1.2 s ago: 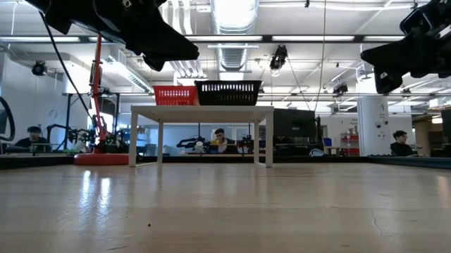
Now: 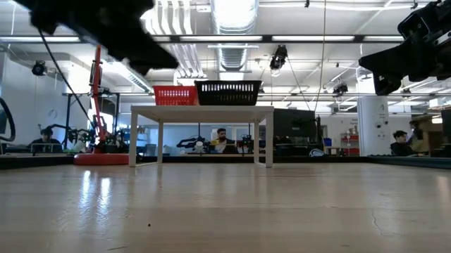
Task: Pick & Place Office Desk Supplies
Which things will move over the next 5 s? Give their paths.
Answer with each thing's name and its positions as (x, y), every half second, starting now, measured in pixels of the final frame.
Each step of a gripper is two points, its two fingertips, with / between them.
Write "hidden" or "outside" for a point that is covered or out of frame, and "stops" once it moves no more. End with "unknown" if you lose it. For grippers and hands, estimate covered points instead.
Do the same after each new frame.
robot's left gripper: (181, 63)/(179, 60) (106, 73)/(99, 69) (108, 57)/(102, 53) (100, 51)/(100, 51) (98, 51)/(98, 51) (102, 46)/(102, 46) (101, 50)/(101, 50) (101, 51)/(100, 51) (104, 55)/(104, 55) stops

